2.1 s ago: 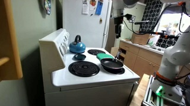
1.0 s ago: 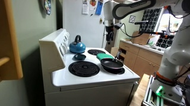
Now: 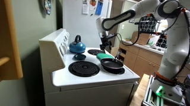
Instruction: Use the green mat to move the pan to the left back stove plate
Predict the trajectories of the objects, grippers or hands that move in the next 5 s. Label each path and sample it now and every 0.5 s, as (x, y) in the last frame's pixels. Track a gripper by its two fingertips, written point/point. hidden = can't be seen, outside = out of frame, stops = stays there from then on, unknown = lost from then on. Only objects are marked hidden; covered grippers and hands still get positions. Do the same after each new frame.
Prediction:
green quilted mat: (105, 57) (105, 57) (105, 57) (105, 57) (105, 57) (100, 53) (100, 54) (103, 55) (106, 56) (106, 59) (106, 59)
gripper: (110, 50)/(105, 53) (104, 53)/(98, 56) (101, 54)/(95, 57) (101, 55)/(97, 57) (100, 56)/(100, 56) (99, 50)/(99, 50) (97, 49)/(97, 49) (101, 51)/(101, 51) (102, 54)/(102, 54) (101, 56)/(100, 59) (100, 54)/(98, 59)

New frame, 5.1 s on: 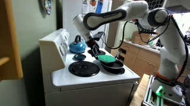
gripper: (100, 53)/(98, 59) (97, 52)/(96, 56) (94, 52)/(95, 57) (96, 55)/(98, 60) (95, 55)/(97, 60) (97, 55)/(100, 59) (101, 54)/(106, 59) (104, 56)/(108, 60) (103, 57)/(107, 61) (104, 60)/(106, 62) (105, 61)/(105, 61)

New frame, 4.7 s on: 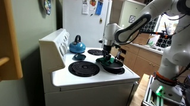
green quilted mat: (106, 61) (105, 60) (106, 60) (106, 58) (105, 57) (102, 56) (98, 56) (93, 58) (92, 60) stops
black frying pan: (112, 63) (111, 64) (110, 63) (108, 62) (106, 60) (101, 58) (96, 59) (91, 62) (89, 63) (88, 64) (88, 64)
gripper: (104, 60)/(106, 62) (105, 62)/(105, 62) (105, 62)/(105, 62) (104, 62)/(104, 62) (104, 60)/(104, 60) (101, 59)/(101, 59) (98, 59)/(98, 59) (94, 61)/(94, 61) (93, 62)/(93, 62) (93, 60)/(92, 62) (93, 58)/(91, 60)

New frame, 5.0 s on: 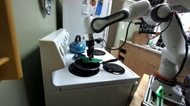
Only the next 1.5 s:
gripper: (93, 58)/(91, 60) (93, 58)/(92, 58) (95, 54)/(94, 55) (100, 45)/(99, 48)

